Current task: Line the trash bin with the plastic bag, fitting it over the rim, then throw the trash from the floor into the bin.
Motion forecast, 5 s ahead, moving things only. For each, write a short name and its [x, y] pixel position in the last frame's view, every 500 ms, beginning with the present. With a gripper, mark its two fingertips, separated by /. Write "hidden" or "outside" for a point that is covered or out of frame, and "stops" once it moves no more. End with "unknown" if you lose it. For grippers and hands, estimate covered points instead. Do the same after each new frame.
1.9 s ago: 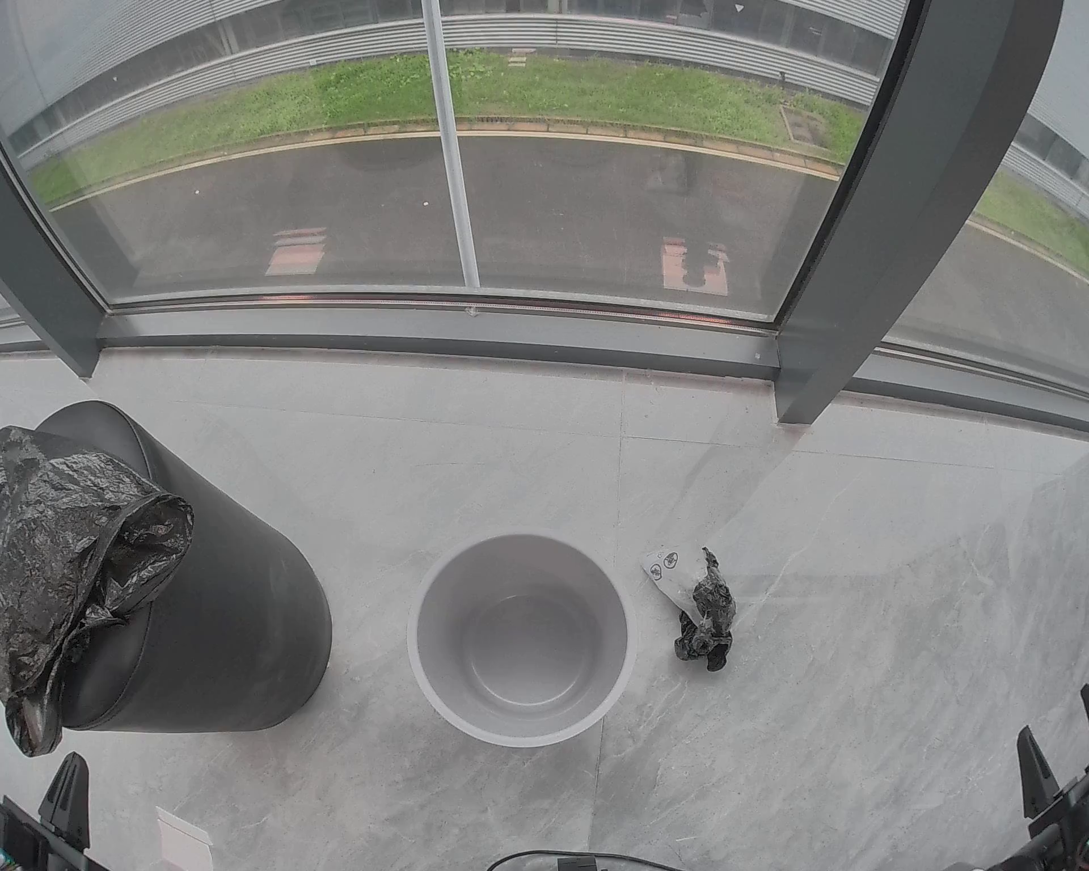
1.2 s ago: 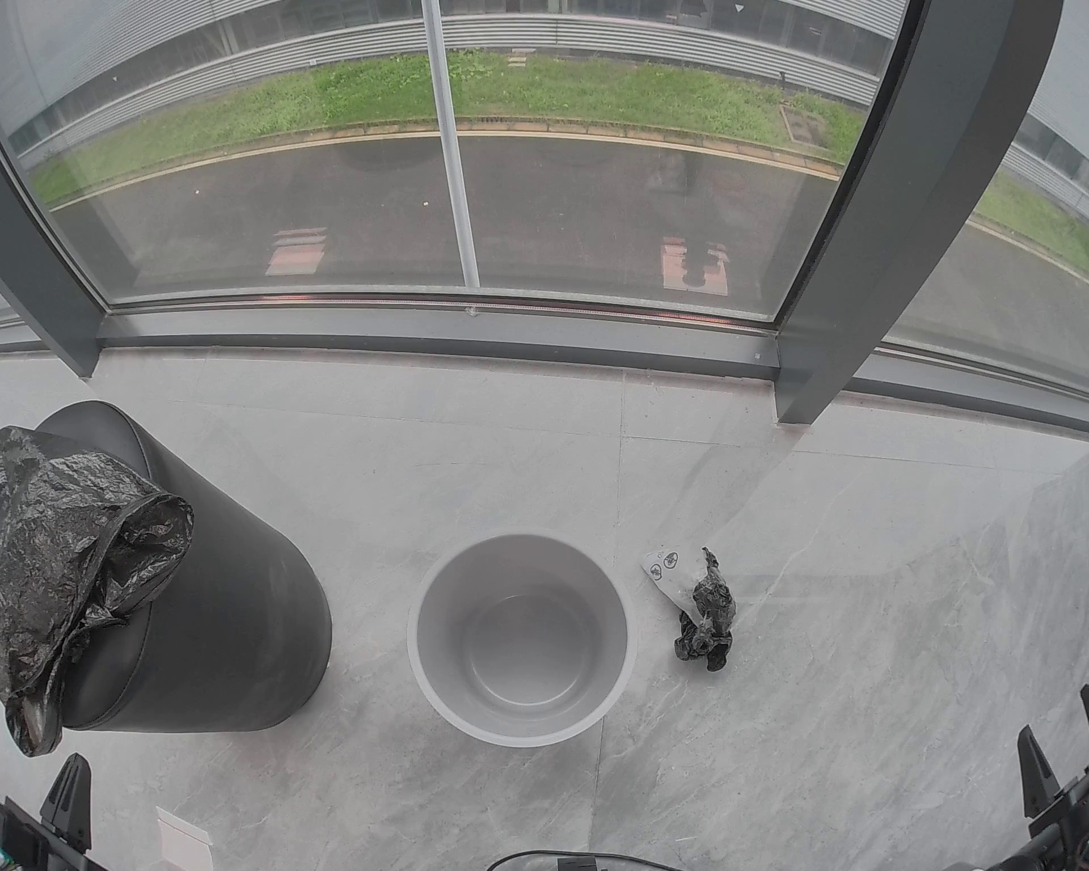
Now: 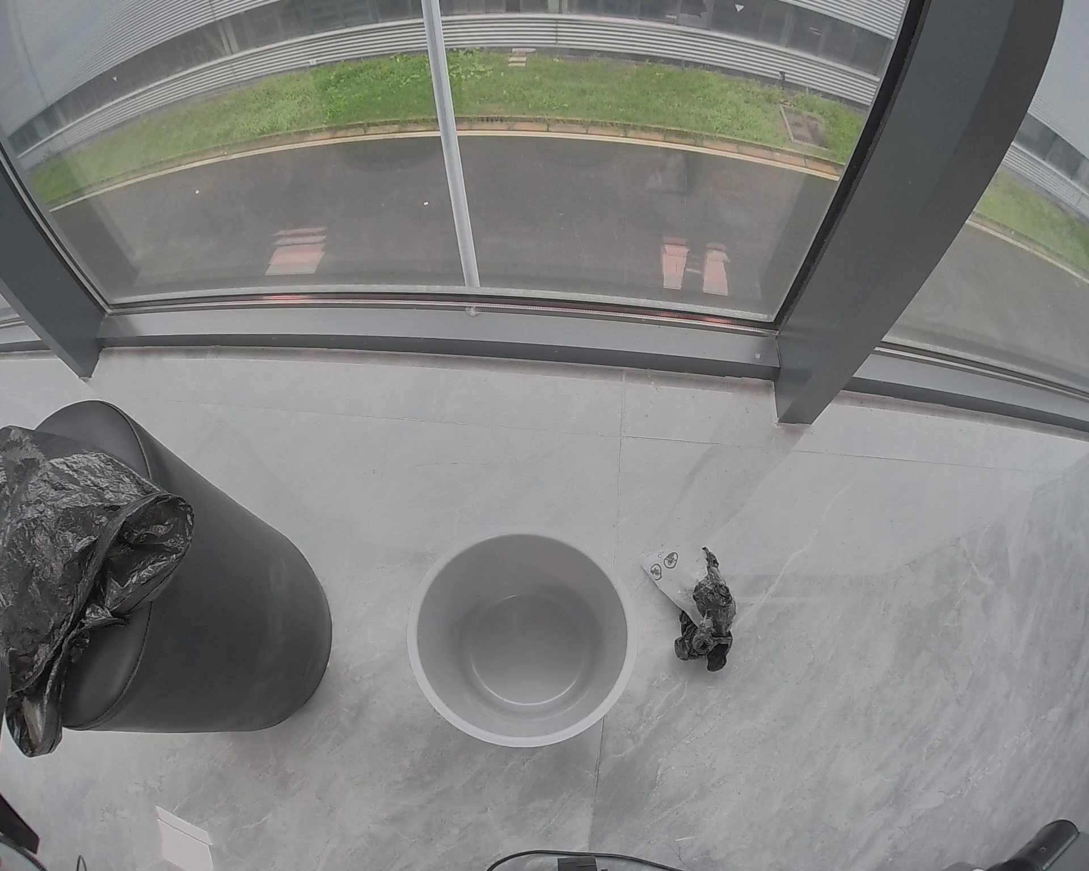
black plastic bag: [71, 561] [71, 561] [71, 561] [71, 561] [71, 561] [71, 561] [77, 562] [81, 564] [82, 566] [98, 576] [153, 565]
robot's left gripper: [6, 661]/[9, 664] [66, 613]/[70, 618] [124, 497]/[127, 501] [131, 461]/[135, 465] [101, 423]/[179, 519] [96, 425]/[165, 524] [109, 391]/[177, 477] [122, 409]/[187, 494] [153, 447]/[156, 451] [190, 427]/[194, 430] [209, 385]/[213, 385]
robot's right gripper: outside [949, 411]/[993, 402] [876, 441]/[933, 432] [871, 446]/[928, 436] [867, 450]/[925, 440] [862, 456]/[921, 445] [858, 458]/[917, 447] [857, 459]/[916, 449] [855, 461]/[914, 452] [855, 463]/[914, 452] [848, 474]/[907, 461]

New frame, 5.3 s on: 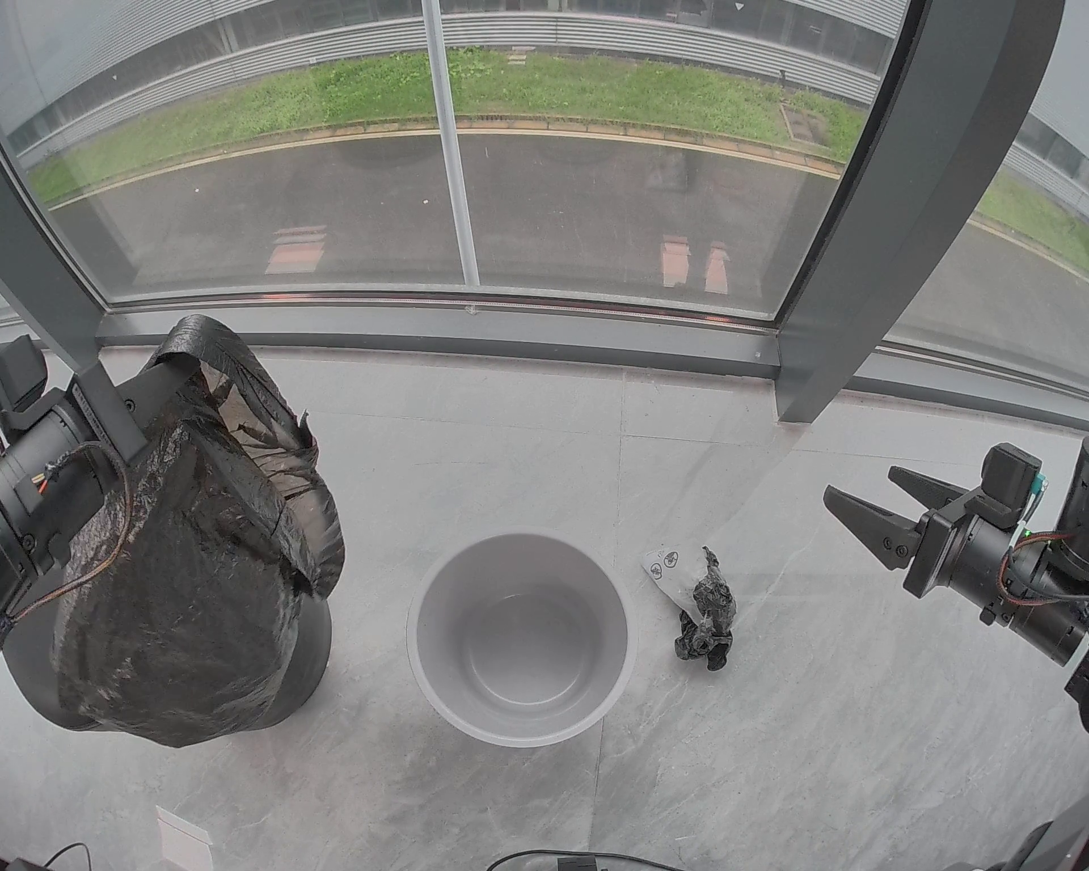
black plastic bag: [197, 548] [242, 500] [286, 452] [231, 417] [218, 447] [211, 447] [221, 452] [316, 515] [412, 578] [470, 629] [528, 680]
robot's left gripper: [201, 371]/[204, 368] [223, 345]/[222, 339] [223, 243]/[220, 233] [146, 198]/[140, 185] [92, 240]/[84, 226] [85, 247]/[77, 233] [83, 258]/[75, 245] [170, 351]/[164, 341] [235, 467]/[228, 460] [335, 551]/[331, 545] [368, 648]/[365, 643]
robot's right gripper: [831, 496]/[892, 477] [774, 481]/[832, 476] [564, 543]/[669, 517] [492, 588]/[604, 549] [455, 554]/[567, 516] [483, 546]/[538, 529] [514, 545]/[519, 543] [565, 680]/[568, 675] [665, 622]/[667, 619] [689, 622]/[690, 619] [685, 687]/[686, 684]

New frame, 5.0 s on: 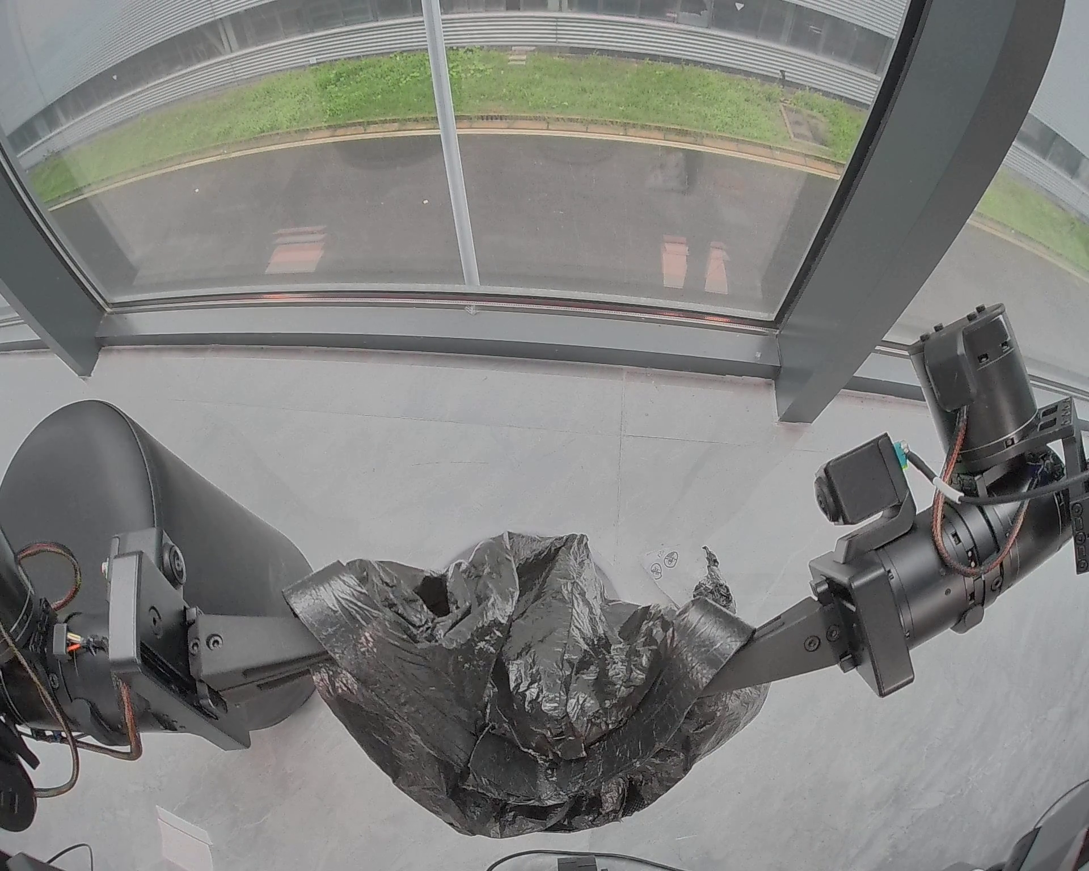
black plastic bag: [528, 680] [510, 678] [497, 673] [498, 660] [498, 647] [499, 645] [509, 665] [519, 676] [519, 674] stops
robot's left gripper: [368, 648]/[365, 643] [393, 664]/[392, 660] [419, 665]/[419, 661] [423, 603]/[423, 599] [432, 592]/[432, 588] [418, 583]/[418, 580] [424, 631]/[424, 627] [440, 659]/[440, 655] [440, 661]/[440, 658] [435, 643]/[435, 640] [430, 608]/[431, 605]
robot's right gripper: [685, 687]/[686, 684] [629, 680]/[630, 677] [582, 678]/[583, 677] [577, 642]/[579, 640] [578, 632]/[580, 631] [578, 631]/[580, 630] [612, 701]/[613, 700] [630, 730]/[631, 729] [622, 739]/[655, 704] [614, 658]/[681, 614] [469, 702]/[554, 637]

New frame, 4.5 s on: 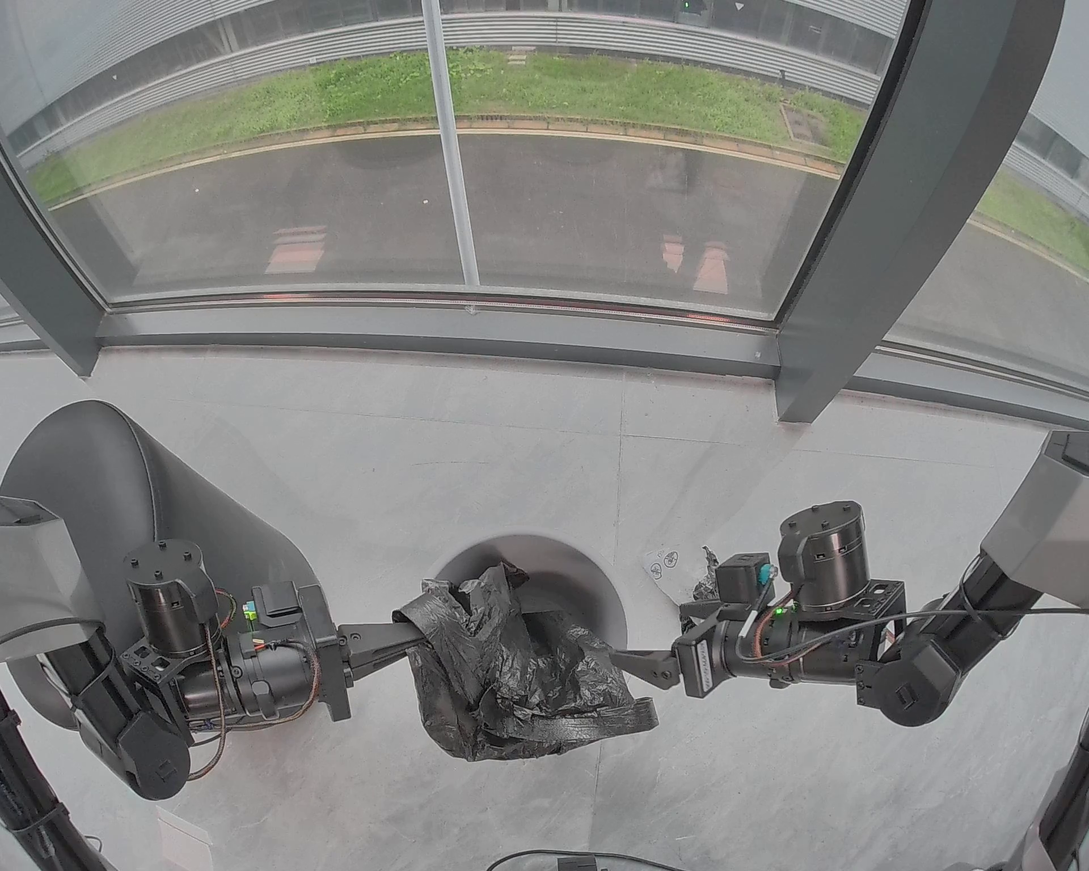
black plastic bag: [519, 670] [515, 668] [511, 665] [509, 662] [511, 663] [512, 663] [507, 659] [503, 653] [501, 652] [505, 641] [512, 629]
robot's left gripper: [435, 643]/[435, 640] [430, 608]/[431, 605] [431, 607]/[432, 604] [431, 609]/[431, 606] [431, 610]/[431, 606] [431, 611]/[431, 608] [431, 611]/[431, 608] [428, 617]/[428, 614] [420, 637]/[421, 636] [377, 611]/[380, 610] [375, 606]/[379, 607]
robot's right gripper: [614, 658]/[681, 614] [469, 702]/[554, 637] [453, 719]/[538, 656] [479, 702]/[563, 645] [492, 702]/[575, 646] [495, 725]/[576, 664] [510, 713]/[579, 661] [551, 658]/[555, 655] [563, 619]/[567, 617] [575, 591]/[579, 589] [598, 537]/[601, 535]

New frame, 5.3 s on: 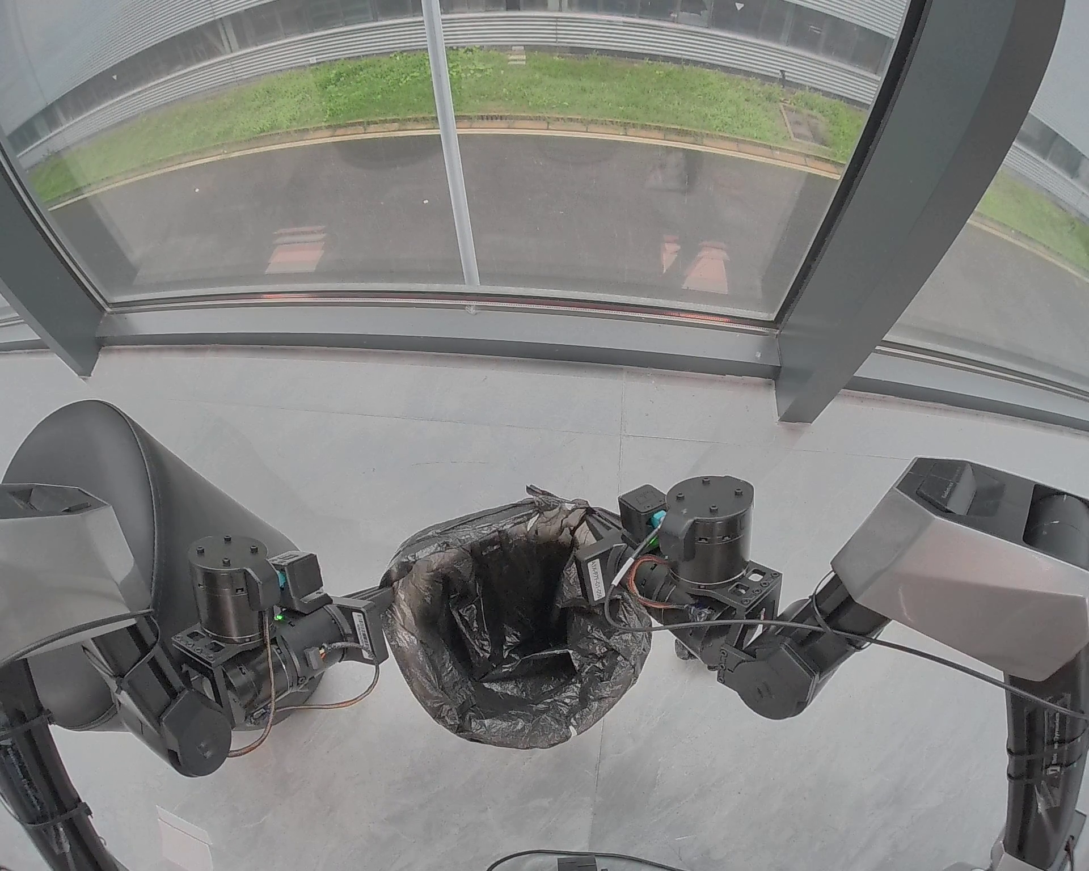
robot's left gripper: [390, 599]/[394, 600] [398, 585]/[401, 586] [399, 588]/[402, 589] [365, 580]/[437, 588] [355, 577]/[426, 583] [336, 592]/[404, 595] [339, 613]/[407, 616] [315, 586]/[384, 580] [293, 555]/[361, 543] [428, 580]/[479, 552] [507, 604]/[565, 580]
robot's right gripper: [592, 518]/[595, 516] [603, 510]/[606, 509] [605, 515]/[608, 514] [565, 526]/[644, 493] [572, 527]/[650, 496] [577, 529]/[654, 499] [585, 514]/[664, 486] [617, 521]/[699, 502] [659, 535]/[739, 526] [652, 531]/[731, 526] [646, 531]/[724, 528]

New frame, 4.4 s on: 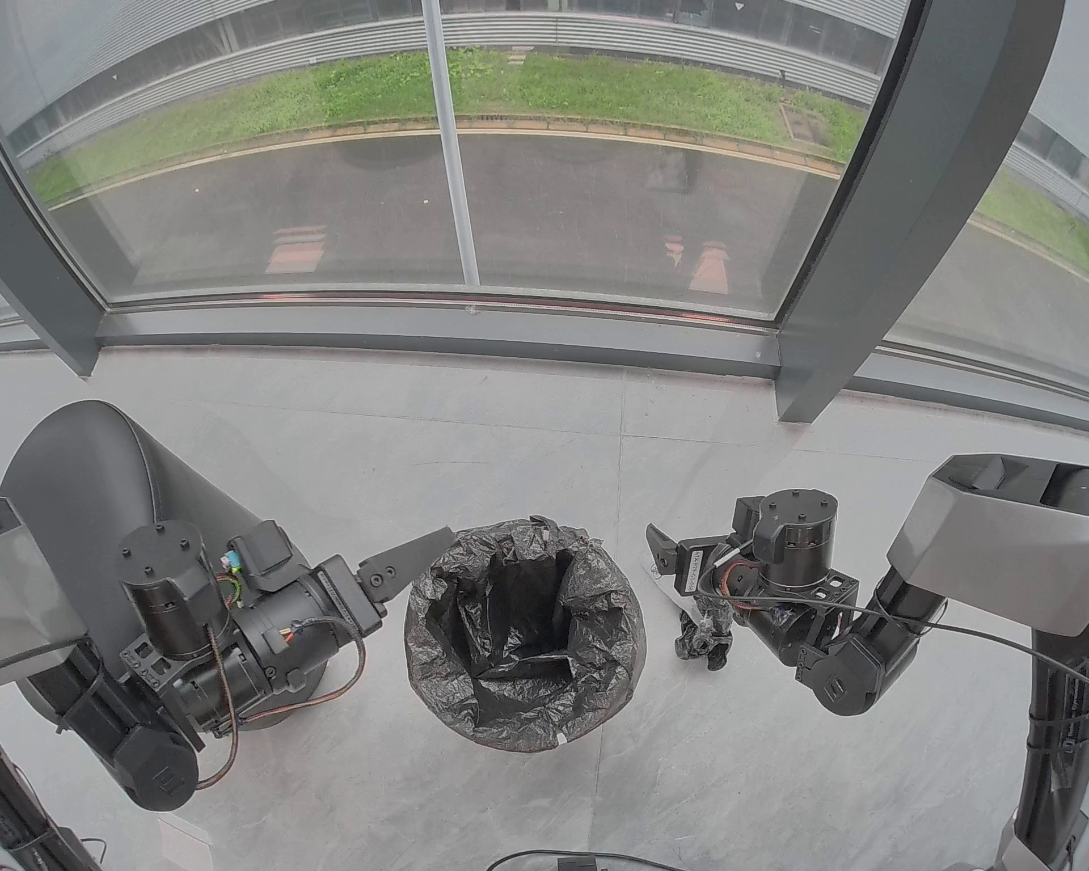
robot's left gripper: [400, 574]/[453, 546] [505, 594]/[561, 569] [457, 608]/[512, 583] [400, 599]/[452, 575] [394, 595]/[446, 571] [331, 574]/[410, 567] [359, 585]/[438, 606] [364, 603]/[438, 622] [375, 613]/[448, 630] [354, 560]/[429, 559] [257, 468]/[309, 442]
robot's right gripper: [654, 532]/[733, 525] [649, 530]/[728, 527] [596, 584]/[679, 562] [600, 580]/[679, 559] [603, 586]/[681, 566] [601, 564]/[685, 546] [623, 512]/[708, 504] [657, 475]/[737, 476] [654, 488]/[733, 488] [659, 523]/[733, 519] [658, 536]/[726, 521]

